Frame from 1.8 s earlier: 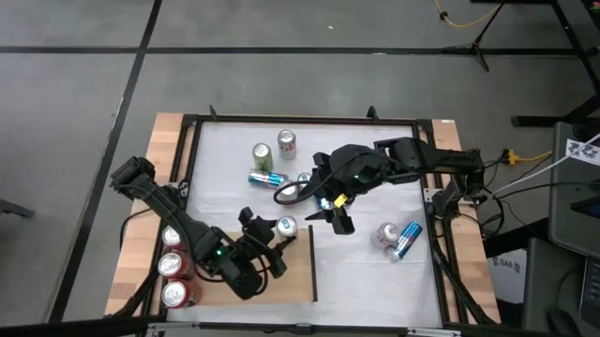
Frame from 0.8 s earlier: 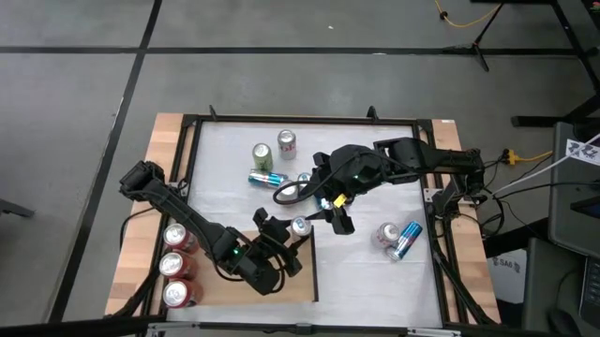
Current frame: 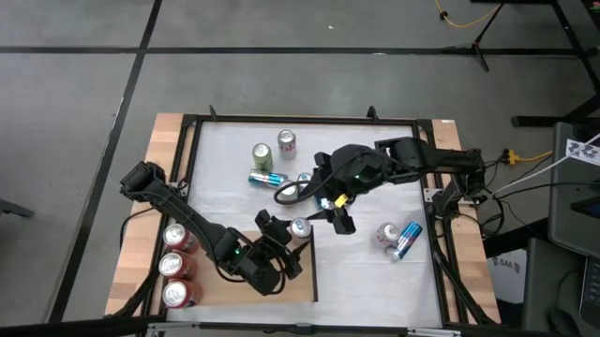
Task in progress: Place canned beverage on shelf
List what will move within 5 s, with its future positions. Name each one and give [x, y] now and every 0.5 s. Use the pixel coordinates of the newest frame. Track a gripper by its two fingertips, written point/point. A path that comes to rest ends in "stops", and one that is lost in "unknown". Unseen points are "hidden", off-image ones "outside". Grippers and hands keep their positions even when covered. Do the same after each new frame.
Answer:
robot's left gripper: [298, 222]/[310, 241] [297, 220]/[308, 240] [294, 217]/[303, 239] [288, 193]/[298, 215] [283, 185]/[293, 206] [284, 192]/[292, 213] [284, 195]/[292, 215] [284, 196]/[291, 217] [284, 196]/[291, 217] [284, 197]/[291, 218] [279, 199]/[286, 219]
robot's right gripper: [307, 218]/[302, 196] [308, 217]/[303, 195] [310, 218]/[305, 196] [317, 219]/[312, 197] [315, 224]/[313, 203] [310, 229]/[308, 208] [308, 223]/[308, 201] [311, 224]/[310, 203] [318, 236]/[316, 215] [309, 233]/[310, 212] [310, 236]/[310, 215]

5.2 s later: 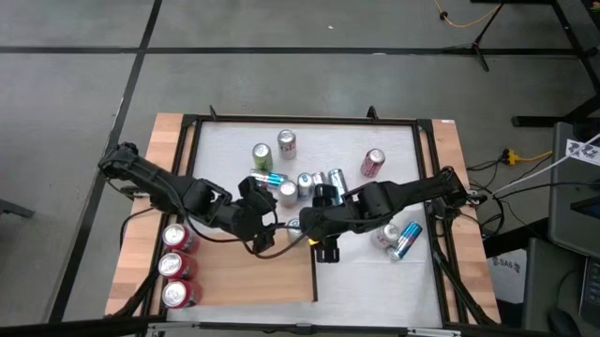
robot's left gripper: [278, 202]/[285, 223] [280, 208]/[286, 230] [280, 217]/[284, 239] [280, 197]/[288, 218] [282, 205]/[289, 227] [281, 212]/[287, 234] [281, 214]/[287, 235] [279, 213]/[285, 234] [280, 213]/[286, 234] [283, 206]/[291, 226] [284, 201]/[293, 220]
robot's right gripper: [308, 237]/[308, 216] [304, 235]/[305, 214] [310, 233]/[310, 212] [310, 235]/[311, 214] [307, 233]/[309, 213] [309, 227]/[311, 206] [310, 226]/[312, 206] [330, 230]/[331, 209] [363, 228]/[363, 205] [403, 224]/[407, 206] [417, 223]/[433, 219]

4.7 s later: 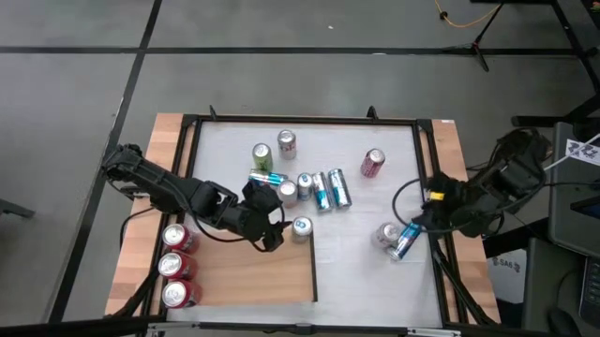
robot's right gripper: [412, 221]/[421, 209] [417, 223]/[434, 222] [407, 231]/[423, 231] [406, 232]/[421, 232] [399, 236]/[414, 236] [396, 232]/[410, 232] [392, 231]/[406, 232] [398, 229]/[413, 229] [402, 232]/[417, 232] stops

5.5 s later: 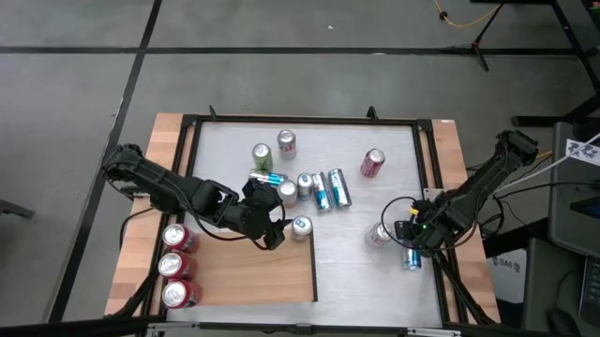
slim blue and silver can: [411, 248] [406, 241] [403, 238] [398, 236] [390, 236] [378, 236] [363, 237] [346, 248] [325, 257] [312, 261] [299, 263]
robot's left gripper: [284, 202]/[293, 220] [284, 201]/[293, 220] [284, 202]/[292, 221] [282, 211]/[290, 230] [282, 215]/[289, 235] [280, 224]/[286, 244] [279, 228]/[284, 248] [272, 241]/[277, 262] [273, 240]/[279, 261] [272, 249]/[277, 271] [270, 255]/[273, 278]
robot's right gripper: [404, 233]/[415, 232] [400, 227]/[412, 225] [395, 222]/[404, 220] [392, 223]/[401, 219] [387, 224]/[395, 220] [377, 223]/[383, 218] [365, 228]/[369, 219] [350, 246]/[352, 232] [325, 261]/[332, 243] [297, 268]/[307, 251] [295, 270]/[303, 253]

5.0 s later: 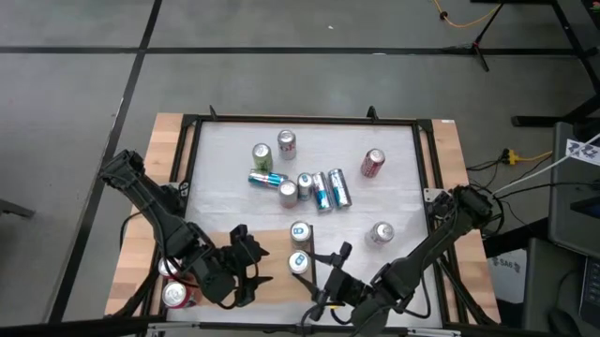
robot's left gripper: [270, 255]/[273, 278] [270, 255]/[273, 278] [270, 255]/[273, 278] [272, 257]/[275, 280] [277, 263]/[280, 285] [277, 262]/[281, 285] [280, 255]/[285, 277] [281, 252]/[286, 274] stops
robot's right gripper: [295, 270]/[303, 253] [292, 273]/[301, 257] [288, 276]/[295, 259] [288, 276]/[295, 259] [288, 276]/[295, 258] [287, 281]/[297, 256] [286, 283]/[296, 257] [286, 287]/[295, 261] [291, 295]/[300, 268] [294, 297]/[303, 269] [295, 289]/[305, 263]

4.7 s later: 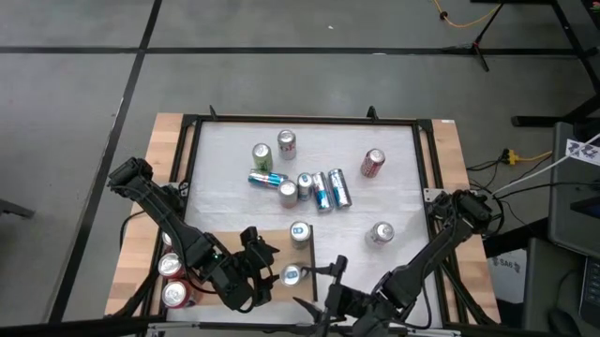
slim blue and silver can: [294, 274] [296, 271] [297, 268] [299, 266] [301, 264] [303, 263] [302, 263] [302, 263] [302, 259] stops
robot's right gripper: [294, 296]/[303, 268] [295, 289]/[305, 263] [297, 282]/[309, 257] [300, 289]/[311, 262] [298, 281]/[308, 256] [299, 275]/[311, 251] [305, 281]/[316, 255] [304, 275]/[315, 250] [305, 269]/[316, 245] [305, 265]/[317, 242] [308, 272]/[317, 246]

